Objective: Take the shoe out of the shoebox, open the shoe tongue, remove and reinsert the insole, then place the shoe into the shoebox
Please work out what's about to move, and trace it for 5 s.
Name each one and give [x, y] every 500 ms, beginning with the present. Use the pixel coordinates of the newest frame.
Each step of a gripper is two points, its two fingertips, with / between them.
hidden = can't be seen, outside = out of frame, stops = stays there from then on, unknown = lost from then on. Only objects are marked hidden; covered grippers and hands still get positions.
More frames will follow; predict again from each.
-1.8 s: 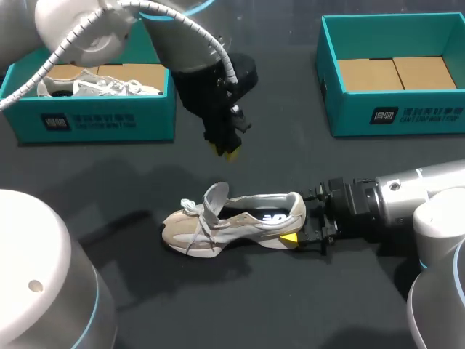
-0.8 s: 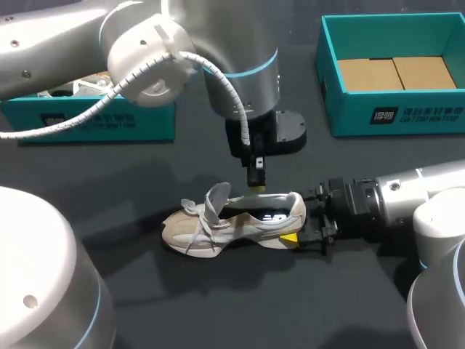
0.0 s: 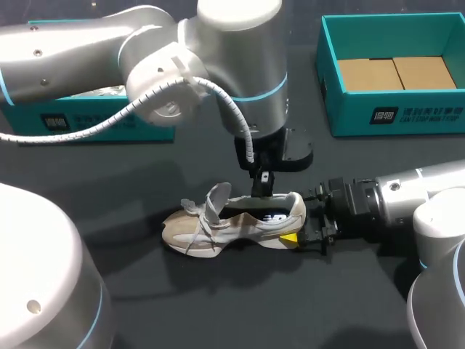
black and blue insole: [237, 222] [237, 222] [237, 222] [237, 223] [237, 224] [237, 224] [237, 223] [236, 220] [236, 217] [236, 216] [237, 212]
robot's left gripper: [267, 199]/[267, 199] [267, 208]/[267, 208] [262, 222]/[262, 222] [251, 227]/[251, 227] [244, 230]/[243, 234] [245, 223]/[244, 238] [245, 217]/[245, 229] [246, 222]/[246, 223] [241, 211]/[241, 212] [246, 208]/[246, 209] [238, 205]/[238, 206]

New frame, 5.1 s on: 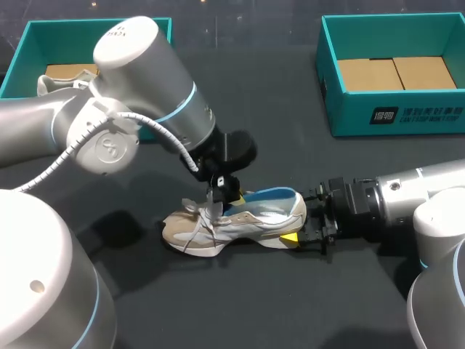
black and blue insole: [237, 212] [244, 206] [247, 204] [248, 205] [249, 205] [256, 199] [266, 187] [272, 176] [273, 162] [264, 141] [256, 150]
robot's left gripper: [240, 203]/[241, 204] [257, 195]/[258, 196] [263, 184]/[266, 202] [269, 185]/[273, 214] [277, 190]/[280, 209] [283, 193]/[285, 202] [293, 186]/[293, 188] [302, 168]/[302, 170] [312, 148]/[312, 150] [293, 120]/[293, 121] [296, 117]/[296, 119]

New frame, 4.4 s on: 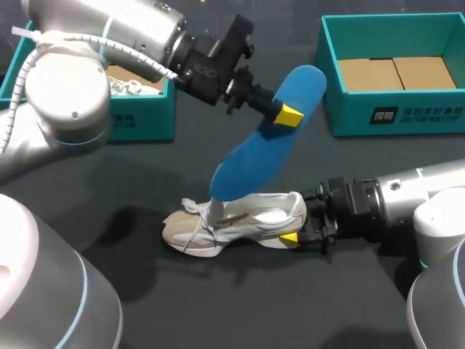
black and blue insole: [266, 139] [258, 148] [250, 157] [242, 166] [230, 171] [218, 176] stops
robot's left gripper: [300, 119]/[299, 121] [294, 118]/[294, 120] [287, 128]/[287, 130] [263, 138]/[263, 139] [235, 148]/[235, 149] stops
robot's right gripper: [281, 239]/[278, 209] [281, 239]/[278, 209] [281, 239]/[278, 209] [281, 239]/[278, 209] [281, 239]/[278, 209] [282, 238]/[279, 209] [296, 240]/[293, 208] [303, 231]/[304, 202] [293, 221]/[297, 190] [287, 216]/[293, 186] [275, 220]/[281, 187]

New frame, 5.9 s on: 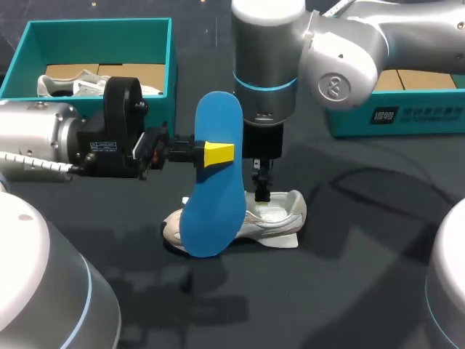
beige and white sneaker: [234, 223] [234, 223] [234, 221] [234, 218] [233, 215] [234, 211] [235, 207] [239, 206] [244, 208] stops
robot's right gripper: [262, 205]/[263, 174] [262, 213]/[262, 184] [259, 212]/[259, 195] [256, 205]/[256, 204] [259, 205]/[259, 203] [259, 207]/[261, 206] [254, 205]/[256, 205] [255, 214]/[258, 213] [263, 219]/[265, 219] [255, 218]/[272, 217] [252, 204]/[290, 202]

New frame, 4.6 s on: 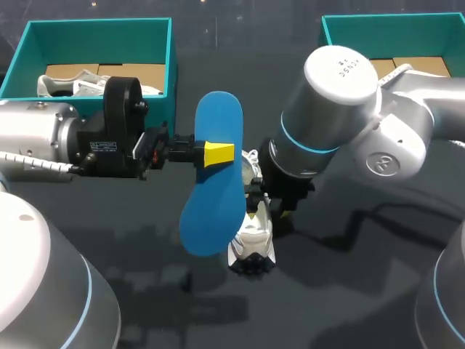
black and blue insole: [216, 177] [216, 177] [216, 177] [216, 177] [216, 177] [222, 147] [227, 130] [231, 123] [234, 117] [242, 119] [243, 118]
robot's left gripper: [233, 150]/[233, 151] [233, 150]/[233, 151] [233, 150]/[233, 151] [233, 150]/[233, 151] [233, 150]/[233, 151] [233, 132]/[233, 135] [239, 122]/[239, 125] [242, 129]/[242, 132] [244, 134]/[244, 136] [256, 136]/[256, 138] [257, 135]/[257, 137]
robot's right gripper: [252, 217]/[275, 215] [255, 203]/[293, 202] [260, 181]/[294, 186] [271, 161]/[296, 175] [270, 142]/[289, 161] [277, 125]/[288, 151] [279, 119]/[288, 146] [285, 107]/[286, 136] [284, 101]/[285, 131] [266, 99]/[272, 129] [261, 96]/[267, 126]

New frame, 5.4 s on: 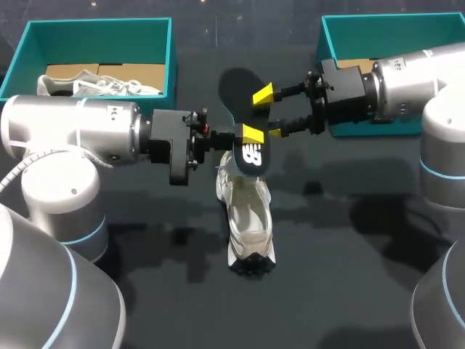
robot's left gripper: [262, 140]/[262, 142] [267, 140]/[266, 142] [266, 143]/[266, 144] [253, 130]/[248, 145] [222, 106]/[209, 132] [222, 72]/[200, 101] [232, 44]/[201, 77] [249, 17]/[207, 45] [265, 21]/[218, 39] [274, 24]/[225, 34] [281, 30]/[232, 34]
robot's right gripper: [252, 102]/[259, 127] [246, 112]/[249, 124] [244, 118]/[244, 120] [244, 124]/[244, 125] [242, 128]/[242, 130] stops

